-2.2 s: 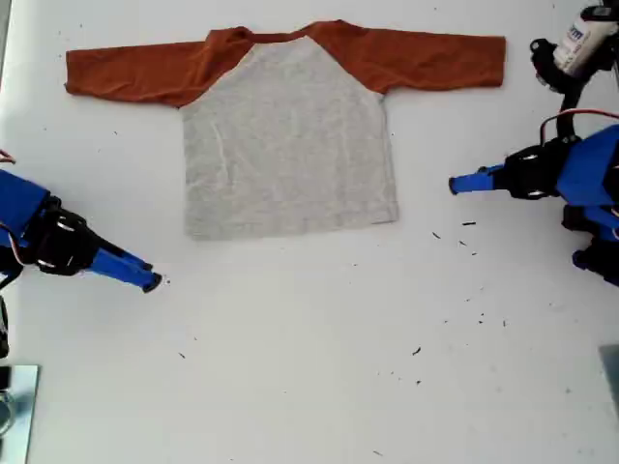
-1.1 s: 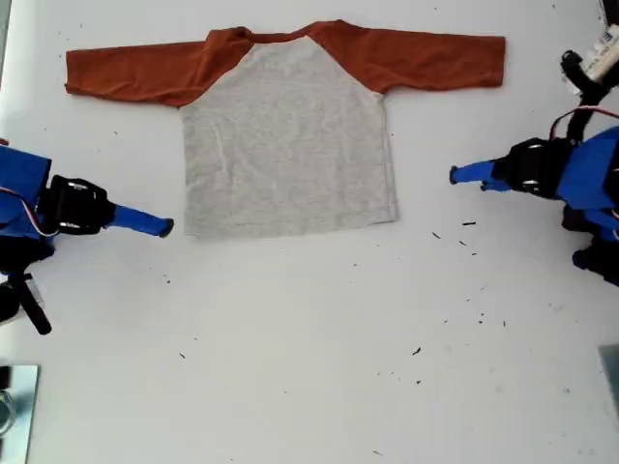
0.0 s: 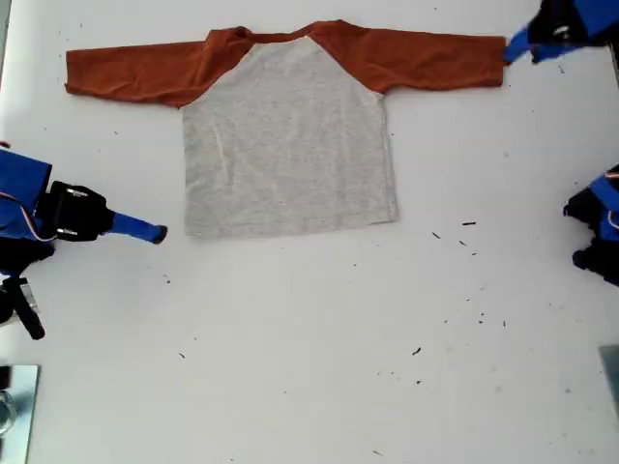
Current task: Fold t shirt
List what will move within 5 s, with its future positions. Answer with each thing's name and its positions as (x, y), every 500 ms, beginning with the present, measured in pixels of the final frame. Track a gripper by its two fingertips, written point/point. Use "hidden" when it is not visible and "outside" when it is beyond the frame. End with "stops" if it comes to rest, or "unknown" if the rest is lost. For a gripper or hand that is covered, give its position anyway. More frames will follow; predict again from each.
gray shirt with rust sleeves: (287, 122) (300, 120) (312, 118) (310, 117) (292, 121) stops
left gripper: (161, 235)/(157, 234) (163, 235)/(158, 234) (165, 235)/(159, 234) (162, 234)/(158, 233) (163, 231)/(158, 230) (164, 227)/(159, 227) (157, 196)/(150, 198) (133, 126)/(124, 129) (102, 55)/(91, 48) (128, 48)/(101, 62) (135, 60)/(127, 61)
right gripper: (506, 61)/(534, 59) (508, 65)/(527, 64) (510, 69)/(519, 68) (469, 49)/(475, 50) (364, 89)/(371, 90) (385, 148)/(391, 149) (479, 179)/(483, 180) (475, 180)/(479, 180) stops

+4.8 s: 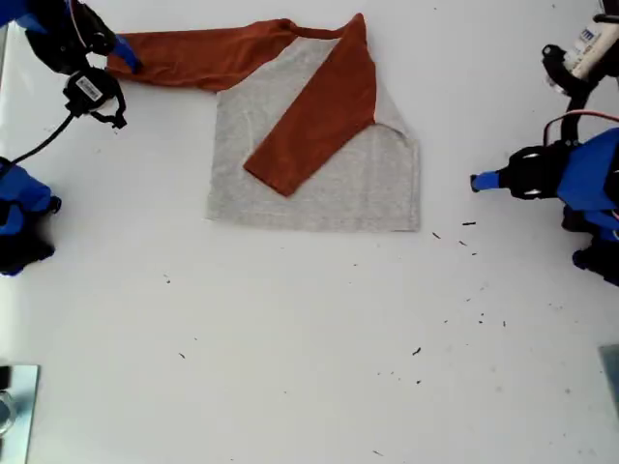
gray shirt with rust sleeves: (290, 122) (288, 123) (299, 128) (310, 133) (310, 133) (310, 133) (310, 133) (311, 133) (316, 145) (318, 207) (310, 174)
left gripper: (138, 68)/(129, 67) (130, 50)/(124, 51) (203, 72)/(189, 78) (270, 99)/(249, 108) (182, 149)/(174, 156) (192, 173)/(173, 178) (232, 199)/(198, 201) (239, 210)/(226, 210) (236, 231)/(232, 233) (232, 297)/(228, 299) (222, 202)/(213, 208)
right gripper: (473, 184)/(478, 183) (473, 185)/(478, 184) (473, 185)/(478, 184) (473, 185)/(478, 184) (475, 186)/(479, 185) (435, 190)/(463, 180) (389, 205)/(428, 192) (388, 216)/(401, 212) (406, 227)/(411, 227) (419, 267)/(424, 268) (393, 149)/(403, 152)

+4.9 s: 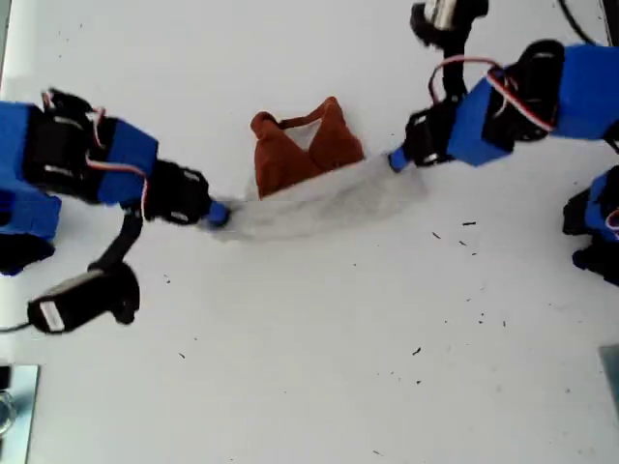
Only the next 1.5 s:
gray shirt with rust sleeves: (313, 180) (289, 139) stops
left gripper: (225, 216)/(220, 220) (203, 112)/(171, 128) (159, 113)/(150, 125) (167, 193)/(161, 195)
right gripper: (393, 161)/(399, 162) (396, 65)/(433, 85) (443, 94)/(483, 109) (452, 182)/(481, 183)

